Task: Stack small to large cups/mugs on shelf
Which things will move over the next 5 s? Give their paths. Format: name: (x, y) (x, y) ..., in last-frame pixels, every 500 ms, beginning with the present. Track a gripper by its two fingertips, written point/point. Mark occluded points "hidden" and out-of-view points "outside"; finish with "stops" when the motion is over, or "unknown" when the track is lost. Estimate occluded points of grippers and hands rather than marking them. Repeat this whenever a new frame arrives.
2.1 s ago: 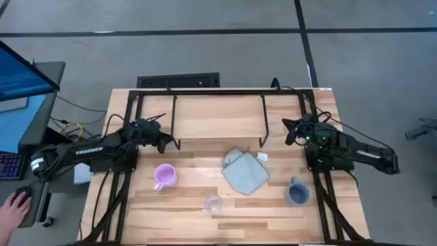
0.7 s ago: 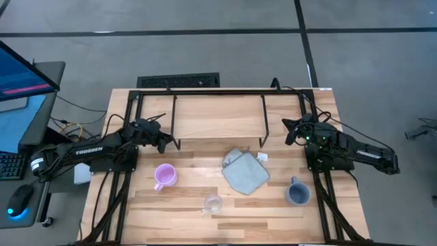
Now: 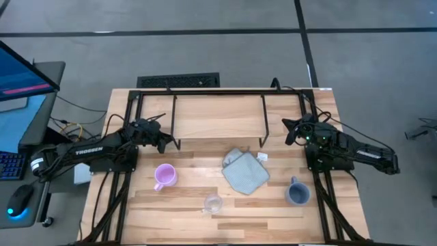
robot's left gripper: (172, 137)/(174, 139) (172, 137)/(174, 139) (172, 137)/(174, 139) (171, 135)/(173, 137) (167, 127)/(170, 129) stops
robot's right gripper: (281, 120)/(282, 120) (281, 120)/(282, 120) (281, 120)/(282, 120) (281, 120)/(282, 120) (282, 117)/(282, 116) (290, 111)/(291, 106) (295, 110)/(296, 102) (292, 107)/(295, 98) (279, 115)/(283, 107) (282, 144)/(284, 136) (285, 170)/(286, 163)

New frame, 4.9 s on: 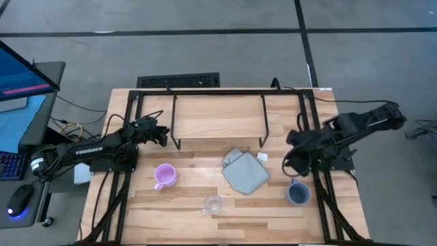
blue mug: (297, 193) (297, 193) (297, 193) (297, 193) (297, 193) (297, 193) (297, 193) (297, 193) (298, 196) (298, 195) (296, 183)
robot's right gripper: (284, 167)/(286, 160) (297, 176)/(297, 167) (299, 185)/(300, 177) (302, 189)/(304, 181) (302, 189)/(303, 183) (300, 186)/(302, 181) (301, 188)/(303, 183) (303, 189)/(305, 185) (303, 191)/(304, 190) (303, 189)/(303, 188) (301, 178)/(301, 177)

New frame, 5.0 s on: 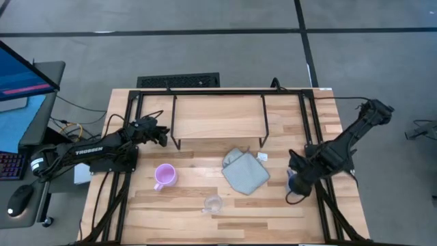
blue mug: (296, 183) (290, 168) (283, 145) (262, 121) (249, 112) (247, 107) (248, 106) (250, 105) (250, 106) (248, 109) (248, 109)
robot's right gripper: (301, 178)/(301, 177) (292, 160)/(292, 159) (287, 139)/(287, 138) (267, 112)/(268, 111) (252, 102)/(252, 102) (252, 101)/(252, 100) (253, 99)/(253, 99) (255, 99)/(255, 99) (255, 99)/(255, 99) (252, 103)/(252, 102) (250, 104)/(253, 101)

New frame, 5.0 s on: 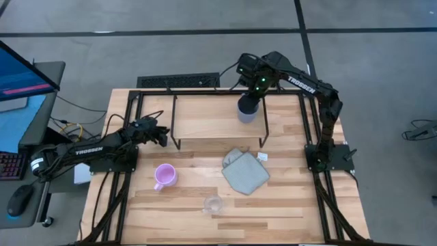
robot's right gripper: (250, 104)/(253, 101) (249, 105)/(255, 99) (249, 106)/(254, 98) (243, 91)/(249, 82) (244, 88)/(250, 78) (241, 107)/(241, 106) (233, 119)/(233, 118) (239, 116)/(239, 116) (251, 129)/(251, 129) (263, 150)/(263, 150) (264, 148)/(264, 148)

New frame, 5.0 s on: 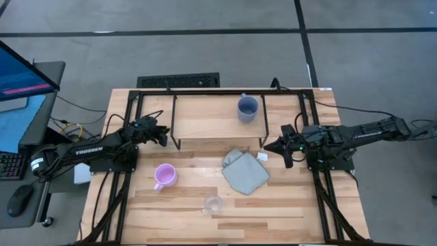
robot's left gripper: (167, 127)/(169, 129) (168, 123)/(171, 125) (161, 108)/(165, 110) (158, 115)/(160, 118) (156, 124)/(157, 127) (157, 127)/(159, 134) (158, 130)/(159, 137) (159, 135)/(159, 144) (164, 147)/(164, 156) (164, 158)/(165, 168) (163, 164)/(166, 174)

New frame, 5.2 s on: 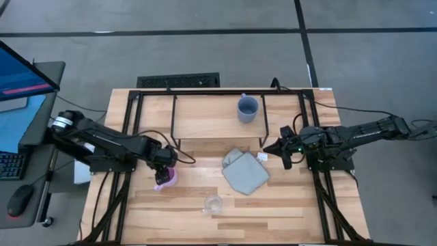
purple mug: (165, 176) (170, 170) (175, 164) (180, 157) (188, 140) (195, 122) (199, 115) (203, 115) (209, 115) (210, 115) (212, 116)
robot's left gripper: (162, 165)/(166, 175) (162, 169)/(163, 172) (167, 169)/(167, 169) (181, 147)/(181, 147) (191, 122)/(191, 122) (201, 109)/(201, 109) (209, 109)/(209, 109) (212, 111)/(212, 111) (216, 110)/(216, 110) (218, 109)/(217, 110) (220, 110)/(219, 111)

